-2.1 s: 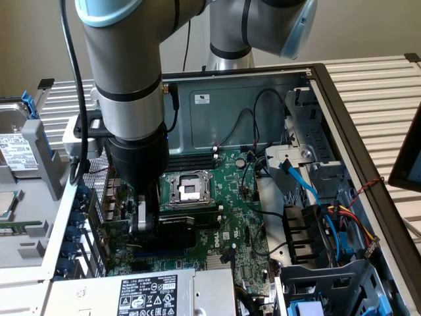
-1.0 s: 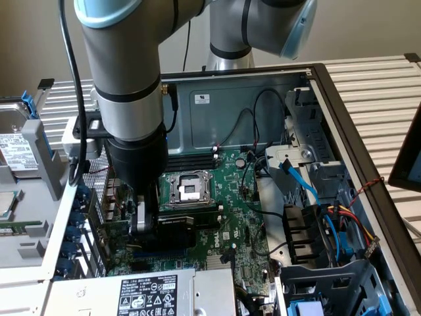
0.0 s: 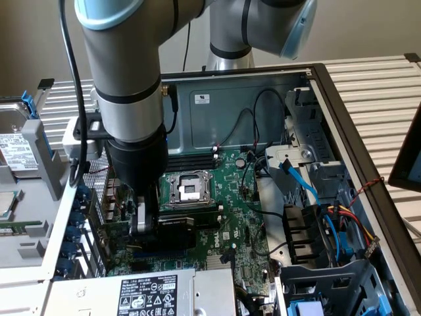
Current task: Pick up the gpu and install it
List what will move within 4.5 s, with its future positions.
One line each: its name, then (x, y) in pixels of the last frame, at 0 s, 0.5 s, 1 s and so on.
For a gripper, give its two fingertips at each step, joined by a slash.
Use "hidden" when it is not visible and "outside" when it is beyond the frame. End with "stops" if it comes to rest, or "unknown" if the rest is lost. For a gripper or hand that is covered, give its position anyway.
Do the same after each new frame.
gripper: (165, 249)/(163, 258) (165, 250)/(164, 259) (166, 250)/(164, 260) (166, 251)/(164, 260) (164, 249)/(162, 261) (162, 236)/(159, 254) (159, 223)/(155, 241) (157, 217)/(153, 234) (156, 213)/(152, 230) (155, 211)/(151, 229)

